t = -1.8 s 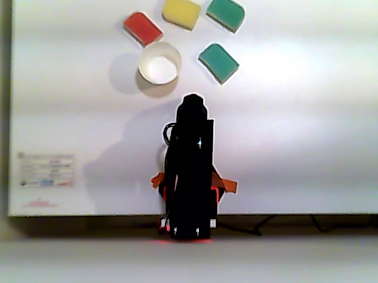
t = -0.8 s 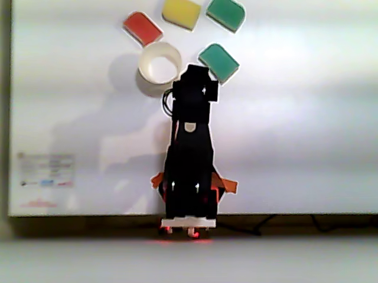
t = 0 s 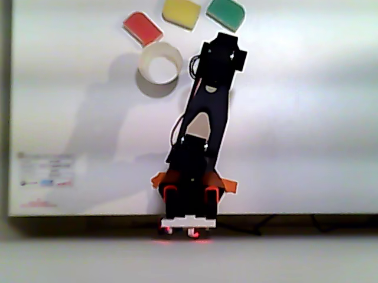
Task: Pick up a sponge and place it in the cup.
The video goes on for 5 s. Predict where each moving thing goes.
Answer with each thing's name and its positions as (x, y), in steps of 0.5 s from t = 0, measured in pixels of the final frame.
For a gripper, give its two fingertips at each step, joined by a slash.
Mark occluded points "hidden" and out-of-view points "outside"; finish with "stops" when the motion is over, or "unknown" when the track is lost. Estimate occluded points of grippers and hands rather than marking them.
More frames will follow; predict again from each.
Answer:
green sponge: hidden hidden (220, 62) (221, 61) (223, 61) hidden hidden hidden (165, 59) hidden hidden
black robot gripper: (223, 50)/(219, 73) (221, 49)/(216, 75) (221, 48)/(215, 76) (225, 46)/(218, 75) (226, 51)/(221, 71) (223, 54)/(219, 71) (209, 54)/(206, 70) (188, 53)/(188, 70) (167, 52)/(170, 69) (167, 49)/(170, 70) (171, 46)/(173, 72)

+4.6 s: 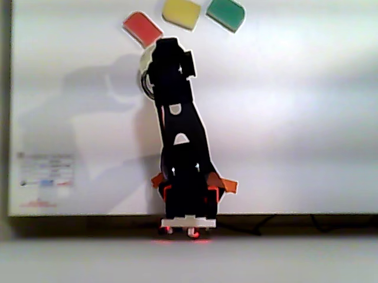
black robot gripper: (168, 48)/(171, 71) (171, 46)/(174, 73) (191, 70)/(191, 81) (196, 94)/(195, 100) stops

